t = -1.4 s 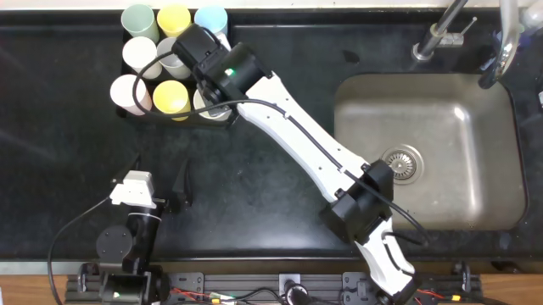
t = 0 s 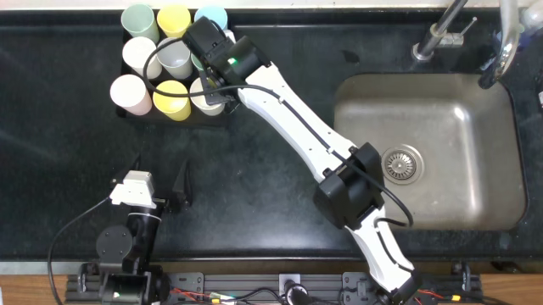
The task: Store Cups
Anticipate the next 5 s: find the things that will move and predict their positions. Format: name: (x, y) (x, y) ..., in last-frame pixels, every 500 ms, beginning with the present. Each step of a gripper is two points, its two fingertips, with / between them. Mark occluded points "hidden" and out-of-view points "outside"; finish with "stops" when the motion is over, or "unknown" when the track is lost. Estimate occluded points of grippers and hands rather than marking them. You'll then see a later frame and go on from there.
robot's right gripper: (227, 88)/(227, 88) (230, 89)/(230, 88) (232, 88)/(232, 88) (222, 90)/(242, 85) (225, 98)/(251, 91) (249, 89)/(284, 82) (322, 82)/(362, 90) (392, 135)/(430, 157) (387, 172)/(424, 191) (383, 171)/(420, 189) (400, 169)/(435, 192)

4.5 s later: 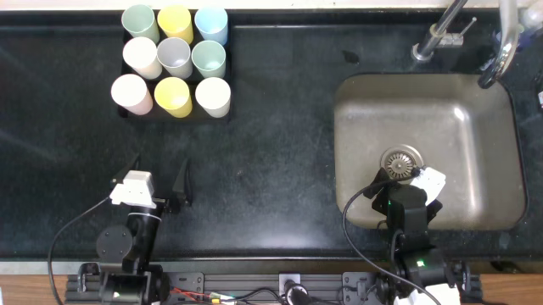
robot's right gripper: (383, 171)/(420, 189) (400, 169)/(435, 192) (394, 172)/(430, 193) (401, 156)/(436, 175) (411, 148)/(445, 165) (410, 146)/(443, 162) (410, 146)/(443, 162) (409, 146)/(443, 162) (377, 153)/(426, 151) stops

